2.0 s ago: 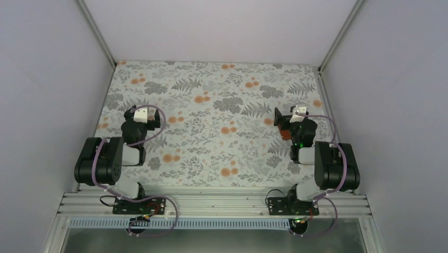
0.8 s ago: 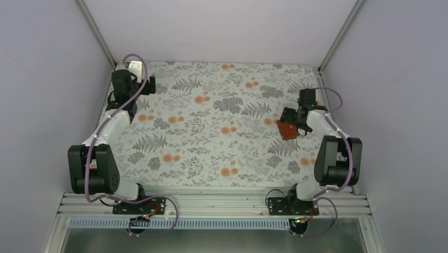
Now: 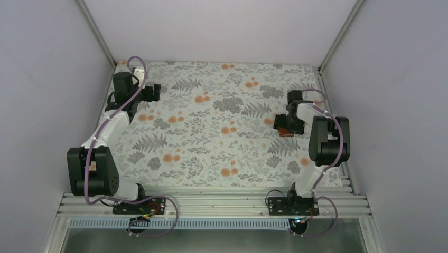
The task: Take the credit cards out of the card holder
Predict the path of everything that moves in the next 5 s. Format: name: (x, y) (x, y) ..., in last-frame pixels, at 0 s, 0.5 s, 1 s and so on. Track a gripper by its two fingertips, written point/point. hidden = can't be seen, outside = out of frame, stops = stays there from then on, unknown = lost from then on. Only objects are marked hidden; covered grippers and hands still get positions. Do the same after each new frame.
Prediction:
brown leather card holder: (286, 127) (261, 122) (214, 96) (200, 94) (187, 93) (187, 101) (188, 105) (191, 108) (194, 104) (195, 96) (194, 90)
robot's left gripper: (138, 81)/(160, 85) (142, 81)/(163, 86) (171, 83)/(185, 90) (178, 80)/(189, 88) (185, 84)/(185, 85) (184, 91)/(185, 91) (187, 97)/(187, 98) (188, 98)/(189, 103) (191, 101)/(191, 110) (191, 98)/(191, 100) (189, 94)/(190, 96)
robot's right gripper: (276, 128)/(294, 132) (252, 124)/(267, 125) (207, 101)/(220, 101) (183, 98)/(196, 95) (182, 101)/(195, 96) (193, 97)/(209, 83) (193, 107)/(199, 92) (194, 108)/(194, 106) (198, 104)/(199, 101) (199, 91)/(209, 84) (198, 89)/(206, 85)

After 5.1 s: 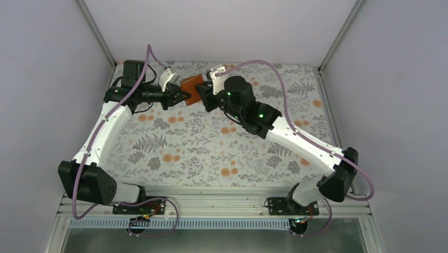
brown leather card holder: (193, 89) (190, 89) (190, 89) (193, 91) (196, 97) (196, 106) (196, 107) (196, 104) (196, 103) (193, 97) (191, 94)
robot's left gripper: (189, 93)/(190, 95) (187, 93)/(188, 95) (185, 93)/(186, 95) (189, 95)/(190, 97) (191, 100)/(191, 102) (190, 109)/(190, 111) (190, 110)/(190, 112) (191, 106)/(191, 108) (186, 91)/(193, 107) stops
robot's right gripper: (196, 87)/(203, 83) (192, 87)/(198, 84) (193, 90)/(199, 88) (212, 90)/(212, 89) (211, 97)/(221, 89) (203, 106)/(210, 93) (199, 109)/(201, 99) (197, 104)/(197, 103) (199, 101)/(200, 100) (200, 94)/(200, 93) (201, 89)/(201, 89)

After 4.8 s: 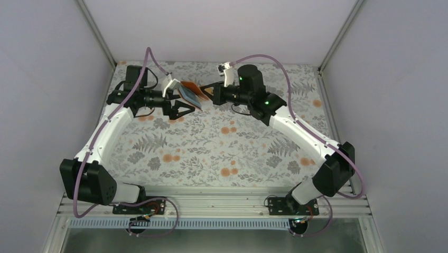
brown leather card holder: (192, 94) (190, 94) (189, 93) (189, 98) (189, 101) (188, 102) (188, 102) (196, 96) (197, 90) (197, 90) (197, 93)
robot's left gripper: (189, 94)/(194, 109) (188, 87)/(194, 103) (189, 89)/(194, 99) (189, 96)/(190, 98) (186, 96)/(188, 97) (186, 95)/(187, 97) (187, 99)/(188, 100) (186, 96)/(191, 107) (185, 91)/(191, 104) (189, 98)/(190, 101) (189, 102)/(189, 104)
robot's right gripper: (201, 89)/(201, 89) (202, 88)/(202, 88) (204, 87)/(204, 87) (202, 90)/(208, 86) (196, 103)/(208, 88) (188, 110)/(205, 91) (194, 102)/(198, 97) (205, 100)/(206, 99) (207, 94)/(208, 94) (203, 97)/(204, 97) (205, 101)/(206, 99)

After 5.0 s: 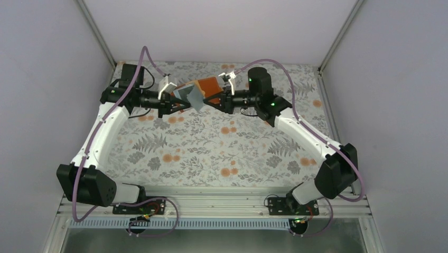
brown leather card holder: (197, 94) (187, 86) (185, 84) (198, 92) (199, 100) (197, 103) (199, 105) stops
black credit card: hidden hidden hidden (193, 96) (194, 103) (192, 105) (194, 107) (195, 109) stops
robot's left gripper: (189, 102)/(189, 104) (166, 88)/(169, 90) (174, 91)/(177, 93) (189, 100)/(190, 103) (194, 109)/(194, 112) (192, 111)/(192, 113) (194, 113)/(194, 116) stops
robot's right gripper: (205, 101)/(206, 99) (197, 103)/(204, 97) (178, 106)/(180, 102) (204, 92)/(207, 90) (202, 106)/(203, 104) (199, 107)/(200, 104) (202, 109)/(202, 108) (204, 111)/(205, 110) (205, 111)/(205, 109) (202, 112)/(202, 112) (206, 114)/(206, 111)

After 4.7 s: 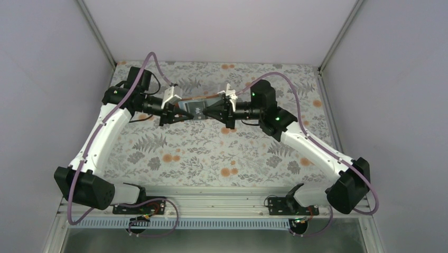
brown leather card holder: (199, 108) (200, 108) (200, 108) (201, 108) (201, 108) (200, 105) (195, 98) (189, 91) stops
black credit card: (197, 110) (197, 110) (199, 110) (204, 109) (209, 109) (220, 102) (242, 102) (263, 106) (272, 114) (261, 115) (257, 116)
robot's left gripper: (193, 112)/(193, 117) (193, 114)/(193, 116) (193, 113)/(193, 117) (193, 112)/(193, 116) (193, 113)/(193, 115) (193, 112)/(192, 114) (181, 97)/(182, 99) stops
robot's right gripper: (204, 112)/(204, 111) (207, 114)/(207, 111) (207, 112)/(207, 112) (214, 110)/(214, 109) (217, 110)/(217, 109) (226, 105)/(227, 104) (250, 92)/(250, 92) (264, 108)/(265, 108) (275, 116)/(275, 117) (261, 116)/(261, 117) (257, 119)/(257, 120)

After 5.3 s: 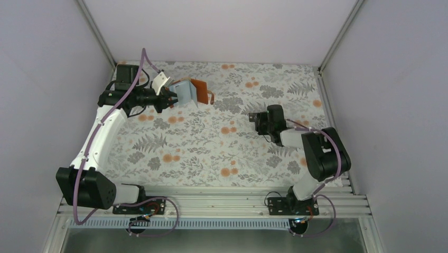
brown leather card holder: (189, 92) (190, 94) (188, 94) (187, 90) (187, 89) (188, 91) (181, 85) (190, 94) (192, 98) (192, 100) (192, 102)
robot's left gripper: (180, 95)/(181, 97) (181, 97)/(182, 98) (181, 96)/(182, 98) (182, 98)/(183, 99) (181, 98)/(182, 99) (182, 99)/(183, 101) (169, 91)/(171, 92) (183, 99)/(185, 101) (187, 105)/(187, 107) (187, 107)/(188, 109) (188, 108)/(189, 112)
robot's right gripper: (256, 114)/(255, 121) (238, 64)/(245, 71) (172, 107)/(190, 90) (176, 89)/(200, 81) (183, 88)/(201, 82) (198, 86)/(212, 81) (203, 89)/(215, 82) (187, 94)/(191, 89) (198, 101)/(199, 98) (195, 105)/(196, 103) (197, 107)/(197, 106)

